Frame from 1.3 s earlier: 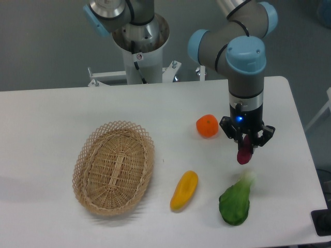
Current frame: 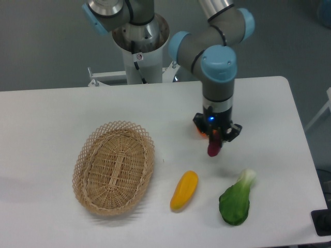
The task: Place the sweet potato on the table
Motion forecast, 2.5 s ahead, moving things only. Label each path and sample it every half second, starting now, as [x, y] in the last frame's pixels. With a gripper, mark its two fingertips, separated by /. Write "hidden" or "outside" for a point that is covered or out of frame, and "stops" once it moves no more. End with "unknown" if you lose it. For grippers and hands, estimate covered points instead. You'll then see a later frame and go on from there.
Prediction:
purple sweet potato: [215, 143] [191, 148] [185, 149] [183, 150] stops
robot gripper: [209, 139]/[222, 142] [186, 144]/[198, 147] [179, 146]/[191, 150] [176, 148]/[189, 152] [179, 149]/[200, 157] [205, 143]/[236, 153]

